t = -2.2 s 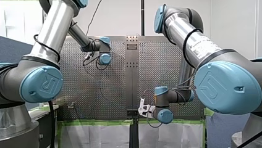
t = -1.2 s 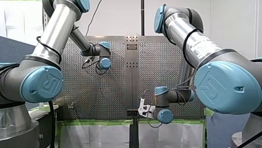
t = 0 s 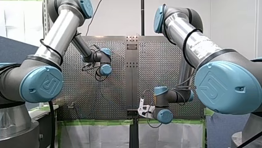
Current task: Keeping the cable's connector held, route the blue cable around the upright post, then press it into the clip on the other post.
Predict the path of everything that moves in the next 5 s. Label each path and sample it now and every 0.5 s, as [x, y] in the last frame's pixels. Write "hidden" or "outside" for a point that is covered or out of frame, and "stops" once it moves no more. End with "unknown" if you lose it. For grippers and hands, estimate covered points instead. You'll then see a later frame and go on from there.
thin blue cable: [102, 92] [102, 93] [103, 94] [103, 95] [103, 96] [103, 97] stops
robot's left gripper: [101, 72] [101, 72] [101, 78] [100, 79] [101, 86] [105, 92] [107, 101] [111, 105] [116, 106] [120, 107] [124, 108]

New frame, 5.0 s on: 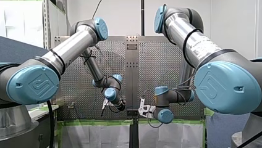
robot's left gripper: [124, 108] [129, 108] [132, 108] [133, 107] [133, 108] [138, 107] [138, 107] [138, 107] [137, 107] [136, 108] [136, 105]
robot's right gripper: [150, 109] [150, 109] [150, 109] [151, 109] [150, 109] [150, 109] [150, 109] [150, 109] [150, 109] [154, 109] [157, 107]

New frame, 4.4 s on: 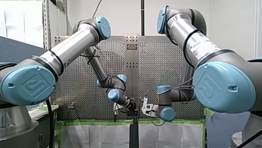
thin blue cable: [104, 98] [105, 98] [106, 97] [107, 97] [108, 97] stops
robot's left gripper: [136, 108] [136, 105] [136, 103] [135, 103] [137, 102] [135, 106] [135, 105] [135, 104] [136, 104] [136, 104] [137, 100]
robot's right gripper: [153, 109] [157, 107] [159, 106] [162, 106] [163, 106] [164, 108] [165, 108] [166, 107] [168, 106] [168, 105] [168, 103]

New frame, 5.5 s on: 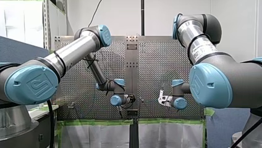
robot's left gripper: [135, 98] [137, 99] [137, 99] [137, 100] [136, 101] [137, 102] [135, 104] [134, 105] [134, 105] [136, 102] [136, 103]
robot's right gripper: [169, 101] [169, 101] [169, 104] [168, 104] [168, 104] [169, 108] [167, 108] [164, 108] stops

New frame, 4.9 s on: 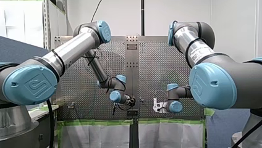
thin blue cable: [109, 98] [109, 98] [109, 98] [109, 98] [109, 98] [109, 98] [109, 100] [111, 109] [112, 134] [114, 139] [114, 139]
robot's left gripper: [135, 103] [136, 102] [137, 101] [136, 99] [135, 100] [131, 104] [131, 111] [138, 102] [141, 100] [139, 105] [138, 103]

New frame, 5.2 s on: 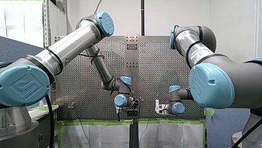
robot's left gripper: [137, 103] [135, 106] [136, 112] [133, 110] [133, 111] [138, 111] [137, 114] [139, 118] [140, 121] [138, 121] [135, 122]
robot's right gripper: [164, 110] [164, 108] [162, 104] [157, 104] [155, 101] [154, 100] [154, 100] stops

